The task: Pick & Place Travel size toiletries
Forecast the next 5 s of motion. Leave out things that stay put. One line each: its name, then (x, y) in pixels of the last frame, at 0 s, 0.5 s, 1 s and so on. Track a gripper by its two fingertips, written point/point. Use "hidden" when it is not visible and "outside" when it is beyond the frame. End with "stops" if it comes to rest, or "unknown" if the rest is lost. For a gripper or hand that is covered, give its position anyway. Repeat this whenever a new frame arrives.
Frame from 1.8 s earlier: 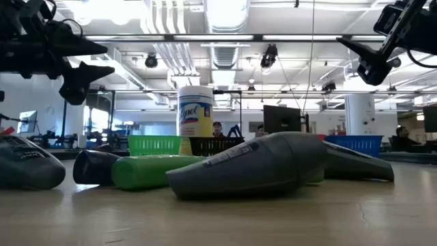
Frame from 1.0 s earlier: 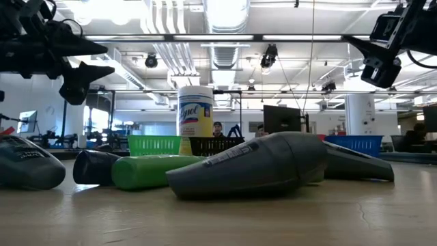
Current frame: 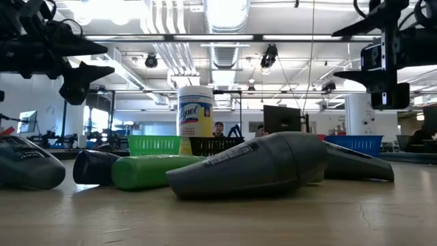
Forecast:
gray toiletry bottle: hidden hidden hidden hidden hidden hidden hidden hidden (316, 110) (328, 95) (343, 131)
robot's right gripper: (331, 36)/(332, 71) (317, 40)/(326, 77) (313, 57)/(329, 89) (301, 85)/(319, 107) (312, 133)/(326, 142) (307, 166)/(320, 167) (300, 174)/(311, 172) (299, 170)/(311, 170) (294, 114)/(309, 118) (318, 117)/(335, 120) (324, 137)/(340, 139)

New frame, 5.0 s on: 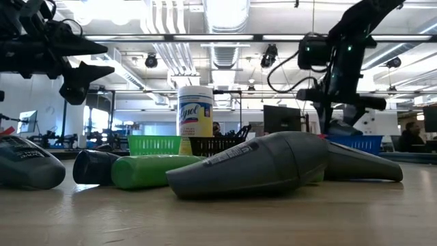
gray toiletry bottle: (352, 163) (352, 163) (352, 163) (352, 163) (353, 155) (358, 115) (355, 105) (347, 114) hidden hidden hidden
robot's right gripper: (324, 137)/(340, 139) (313, 136)/(338, 139) (316, 83)/(318, 98) (346, 138)/(333, 140) (335, 183)/(325, 174) (341, 157)/(340, 154) (337, 91)/(355, 92) (329, 122)/(347, 123) (325, 129)/(349, 129) (314, 103)/(334, 112) (336, 64)/(334, 93)

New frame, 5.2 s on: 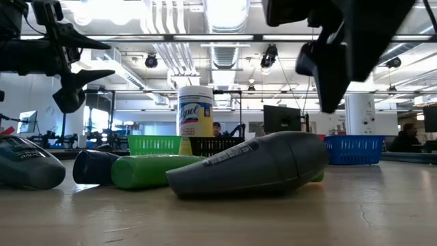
gray toiletry bottle: (251, 167) (240, 167) (223, 169) (264, 146) (305, 123) (346, 100) (349, 140) stops
green bottle: (269, 169) (268, 169) (257, 169) stops
robot's left gripper: (110, 75)/(108, 53) (108, 80)/(105, 57) (104, 81)/(99, 57) (106, 83)/(100, 61) (110, 83)/(105, 65) (110, 83)/(105, 65) (110, 82)/(105, 63) (113, 75)/(109, 57) (81, 101)/(67, 82) (48, 112)/(7, 96) (38, 150)/outside
robot's right gripper: (361, 83)/(331, 113) (309, 169)/(276, 160) (251, 192)/(234, 175) (273, 167)/(268, 162) (276, 84)/(295, 87) (335, 115)/(354, 114) (341, 139)/(364, 136) (304, 107)/(333, 108) (315, 86)/(347, 95) (331, 97)/(365, 108) (328, 95)/(357, 106)

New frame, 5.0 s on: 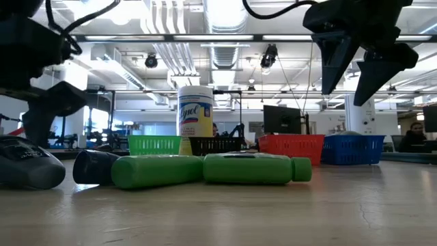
gray toiletry bottle: (22, 163) (22, 163) (33, 141) (124, 42) (184, 11) (221, 10) (230, 10) (231, 11) (232, 11) (234, 16) (258, 41)
robot's left gripper: (38, 150)/outside (38, 182)/outside (43, 160)/outside (124, 66)/(105, 54) (179, 41)/(173, 28) (219, 37)/(219, 26) (223, 33)/(223, 21) (222, 39)/(222, 28) (222, 38)/(223, 27) (222, 40)/(223, 30) (181, 79)/(173, 73)
robot's right gripper: (328, 95)/(357, 106) (328, 95)/(357, 106) (311, 70)/(340, 98) (240, 1)/(270, 56) outside/(246, 33) outside/(247, 34) outside/(248, 33) (236, 4)/(243, 21) outside/(246, 26) (235, 1)/(242, 18) (251, 32)/(259, 46)

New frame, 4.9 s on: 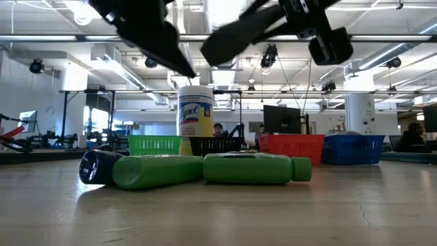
gray toiletry bottle: (243, 34) (317, 70) (340, 101) (331, 126) (328, 135) stops
dark navy bottle: (108, 168) (108, 168) (108, 168) (108, 168) (108, 168) (108, 168) (105, 169) (96, 166) (90, 159) hidden hidden
robot's left gripper: (194, 73)/(189, 65) (135, 85)/(127, 77) (114, 94)/(106, 85) (112, 94)/(102, 87) (118, 98)/(91, 91) (130, 132)/(125, 114) (118, 166)/(126, 159) (105, 184)/(110, 189) (96, 142)/(94, 138) (150, 97)/(159, 91) (152, 121)/(164, 114)
robot's right gripper: (243, 21)/(251, 37) (338, 74)/(349, 78) (324, 103)/(335, 105) (326, 128)/(344, 126) (325, 114)/(352, 111) (351, 95)/(387, 100) (364, 96)/(396, 100) (361, 95)/(393, 100) (363, 95)/(391, 100) (352, 88)/(381, 96) (349, 88)/(383, 96)

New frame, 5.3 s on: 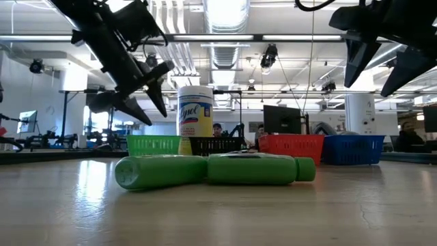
dark navy bottle: hidden hidden hidden hidden hidden hidden (174, 75) (158, 127) hidden hidden hidden
green bottle: (162, 172) (162, 172) (162, 172) (162, 172) (173, 173) (180, 174) stops
robot's left gripper: (153, 120)/(167, 112) (156, 99)/(160, 86) (222, 106)/(219, 104) (236, 136)/(233, 140) (224, 168)/(218, 176) (216, 168)/(215, 170) (179, 78)/(183, 76) (162, 125)/(167, 123) (174, 113)/(186, 105) (157, 90)/(132, 87) (195, 137)/(155, 138)
robot's right gripper: (349, 88)/(383, 97) (336, 86)/(363, 101) (345, 98)/(376, 112) (355, 99)/(384, 113) (354, 98)/(385, 113) (355, 100)/(384, 113) (353, 102)/(388, 113) (347, 99)/(382, 111) (343, 93)/(374, 110) (311, 105)/(347, 128) (315, 105)/(356, 131)

